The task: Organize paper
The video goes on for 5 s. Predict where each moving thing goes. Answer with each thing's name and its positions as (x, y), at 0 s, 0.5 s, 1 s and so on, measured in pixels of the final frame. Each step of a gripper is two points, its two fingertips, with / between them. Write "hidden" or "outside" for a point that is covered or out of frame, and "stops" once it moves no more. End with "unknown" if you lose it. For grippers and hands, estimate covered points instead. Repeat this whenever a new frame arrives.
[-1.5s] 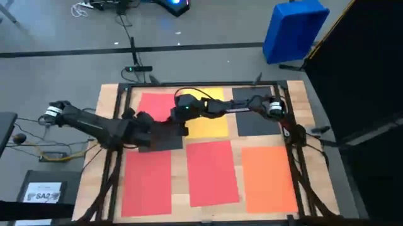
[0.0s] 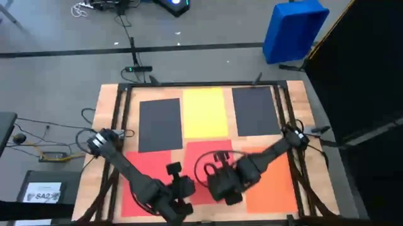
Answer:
red paper sheet: (203, 176) (204, 172) (206, 168) (206, 167) (206, 167) (207, 167) (210, 169) stops
robot's left gripper: (193, 182)/(193, 182) (199, 193)/(199, 193) (190, 194)/(190, 194) (180, 178)/(180, 178) (178, 175)/(178, 175) (181, 177)/(181, 177) (187, 182)/(187, 182) (186, 181)/(186, 181) (182, 164)/(182, 164) (183, 153)/(183, 153) (186, 153)/(186, 153)
robot's right gripper: (220, 178)/(220, 178) (233, 192)/(233, 192) (234, 194)/(234, 194) (241, 171)/(241, 171) (237, 168)/(237, 168) (236, 170)/(236, 170) (235, 171)/(235, 171) (236, 172)/(236, 172) (238, 158)/(238, 158) (236, 145)/(236, 145) (233, 146)/(233, 146)

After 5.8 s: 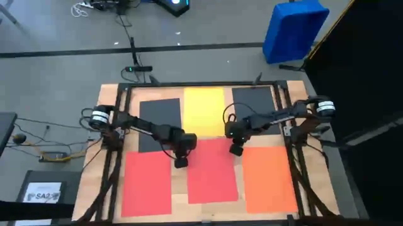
robot's left gripper: (185, 153)/(185, 153) (179, 140)/(179, 140) (162, 119)/(162, 119) (157, 119)/(160, 122) (154, 118)/(159, 123) (158, 124)/(162, 128) stops
robot's right gripper: (234, 142)/(234, 142) (224, 138)/(224, 138) (196, 135)/(196, 132) (182, 145)/(181, 136) (180, 150)/(178, 140) (181, 145)/(180, 135) (181, 152)/(179, 142) (180, 142)/(180, 133) (181, 135)/(181, 126) (179, 132)/(178, 123) (177, 132)/(176, 128)

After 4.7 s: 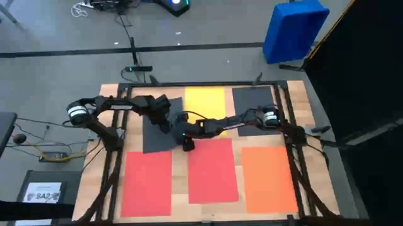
black paper sheet: (164, 124) (164, 122) (165, 121) (165, 120) (165, 121) (165, 121) (166, 122) (168, 121) (171, 121) (174, 120) (179, 116)
robot's left gripper: (161, 125)/(165, 129) (161, 125)/(165, 129) (162, 109)/(166, 114) (158, 122)/(160, 129) (154, 140)/(156, 147) (153, 140)/(156, 147) (153, 139)/(155, 144) (153, 140)/(153, 140) (159, 131)/(159, 131) (162, 126)/(162, 126) (164, 120)/(164, 120)
robot's right gripper: (178, 135)/(176, 126) (177, 131)/(177, 131) (178, 131)/(178, 131) (178, 131)/(178, 131) (178, 133)/(178, 133) (178, 133)/(178, 133) (178, 133)/(178, 133) (178, 128)/(178, 128) (180, 118)/(180, 118) (186, 113)/(186, 113) (190, 106)/(190, 106)

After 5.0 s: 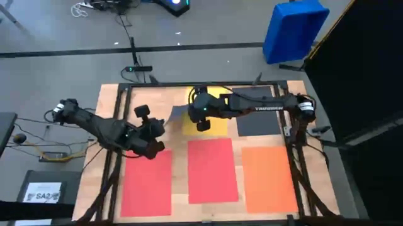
black paper sheet: (179, 116) (183, 113) (185, 109) (184, 107) (199, 106) (213, 104) (228, 102) (235, 103) (242, 104) (249, 105) (236, 117)
robot's left gripper: (164, 120)/(164, 120) (156, 118)/(156, 118) (163, 128)/(167, 133) (168, 114)/(173, 122) (179, 109)/(183, 116) (186, 106)/(186, 106) (211, 102)/(211, 102) (227, 94)/(227, 94) (226, 83)/(226, 83) (225, 88)/(225, 88) (219, 97)/(219, 97)
robot's right gripper: (190, 106)/(190, 106) (197, 100)/(197, 100) (199, 97)/(199, 97) (199, 96)/(199, 96) (199, 95)/(199, 95) (217, 89)/(217, 89) (243, 91)/(243, 91) (256, 94)/(256, 94) (265, 79)/(265, 79) (267, 81)/(269, 79) (257, 96)/(258, 95)

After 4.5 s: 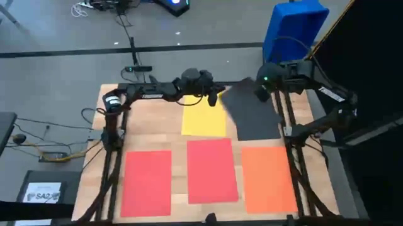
red paper sheet: (212, 170) (212, 170) (212, 170) (212, 170) (212, 170) (212, 169) (213, 170) (214, 177) (211, 182) stops
red paper sheet: (212, 170) (212, 170) (212, 170) (212, 170) (212, 170) (212, 169) (213, 170) (214, 177) (211, 182) stops
black paper sheet: (249, 105) (236, 117) (224, 128) stops
robot's left gripper: (225, 88)/(225, 88) (219, 97)/(219, 97) (193, 112)/(193, 112) (187, 110)/(187, 110) (185, 114)/(185, 114) (191, 129)/(191, 129) (197, 156)/(197, 156) (195, 174)/(195, 174) (194, 172)/(194, 172) (194, 147)/(194, 149) (196, 136)/(193, 141)
robot's right gripper: (267, 81)/(269, 79) (257, 96)/(258, 95) (235, 124)/(236, 123) (228, 139)/(229, 137) (232, 138)/(234, 134) (228, 131)/(230, 126) (222, 131)/(224, 126) (222, 134)/(224, 128) (224, 133)/(226, 128) (228, 130)/(229, 125) (233, 132)/(235, 126)

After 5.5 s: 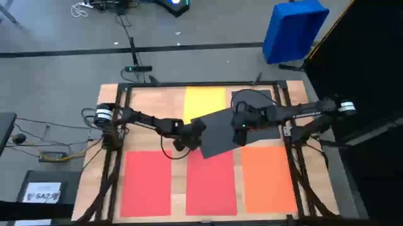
black paper sheet: (225, 130) (226, 129) (229, 128) (231, 127) (233, 127) (237, 125) (238, 124) (238, 124) (238, 124) (244, 123) (248, 121)
robot's left gripper: (200, 134)/(196, 138) (203, 136)/(198, 139) (213, 135)/(209, 138) (205, 137)/(201, 141) (212, 136)/(208, 140) (226, 132)/(222, 136) (214, 119)/(212, 126) (199, 112)/(200, 117) (197, 116)/(198, 120) stops
robot's right gripper: (233, 128)/(235, 123) (233, 125)/(235, 120) (233, 123)/(236, 117) (233, 128)/(235, 122) (233, 130)/(235, 125) (234, 129)/(236, 123) (227, 130)/(229, 125) (214, 137)/(217, 130) (216, 141)/(221, 133) (225, 141)/(227, 132) (238, 143)/(239, 134)

